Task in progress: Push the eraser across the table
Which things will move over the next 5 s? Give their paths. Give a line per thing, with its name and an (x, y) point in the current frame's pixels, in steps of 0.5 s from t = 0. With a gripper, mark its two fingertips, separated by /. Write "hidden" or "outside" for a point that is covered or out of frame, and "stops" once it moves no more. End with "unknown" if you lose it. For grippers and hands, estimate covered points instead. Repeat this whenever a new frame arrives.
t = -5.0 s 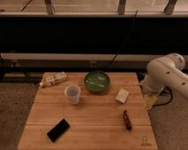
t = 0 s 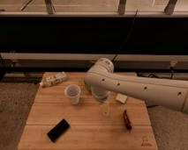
robot's right gripper: (105, 115)/(95, 96) (101, 117)/(90, 98) (99, 119)/(87, 100) (97, 121)/(85, 102) (95, 122)/(84, 106) (94, 123)/(83, 107) (93, 124)/(82, 108) (92, 125)/(81, 109) (90, 124)/(82, 113) (86, 124)/(82, 119) (84, 125)/(83, 123)

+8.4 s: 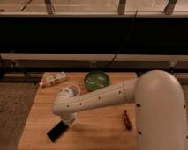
black rectangular eraser: (58, 130) (58, 130) (57, 131) (55, 132) (53, 133) (50, 135) (47, 136) (44, 137) (41, 138) (38, 140) (36, 141)
robot's right gripper: (70, 128)/(68, 126) (69, 128)/(68, 126) (68, 128)/(67, 126) (67, 128)/(66, 126) (64, 129)/(62, 127) (61, 130)/(60, 128) (58, 131)/(57, 129) (56, 132)/(54, 130) (52, 133)/(50, 131) (48, 134)/(46, 133) (46, 136)/(44, 134)

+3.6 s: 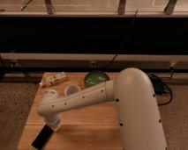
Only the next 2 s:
black rectangular eraser: (43, 137) (40, 139) (37, 140) (36, 142) (35, 142)
robot's right gripper: (55, 132)/(53, 130) (51, 133)/(49, 131) (48, 134)/(46, 133) (45, 136)/(43, 134) (49, 134)/(46, 132)

